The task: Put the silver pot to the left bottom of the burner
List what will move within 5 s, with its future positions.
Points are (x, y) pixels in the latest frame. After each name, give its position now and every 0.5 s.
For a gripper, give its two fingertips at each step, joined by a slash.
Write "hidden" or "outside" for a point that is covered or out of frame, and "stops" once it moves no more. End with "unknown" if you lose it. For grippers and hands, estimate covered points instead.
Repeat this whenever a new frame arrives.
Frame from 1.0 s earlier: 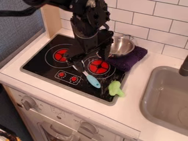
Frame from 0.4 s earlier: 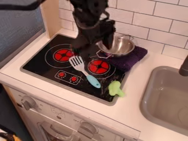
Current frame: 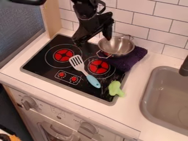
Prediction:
silver pot: (116, 47) (117, 47) (119, 47) (120, 45) (111, 41) (87, 40) (63, 39) (50, 43) (44, 51) (39, 57) (37, 58)
black robot gripper: (85, 51)/(109, 40) (89, 51)/(109, 42) (100, 51)/(112, 46) (103, 51)/(107, 47) (93, 49)/(97, 45) (69, 49)/(74, 45) (45, 49)/(50, 45) (33, 54)/(37, 50) (28, 61)/(33, 57) (24, 67)/(30, 62) (20, 72)/(36, 59)

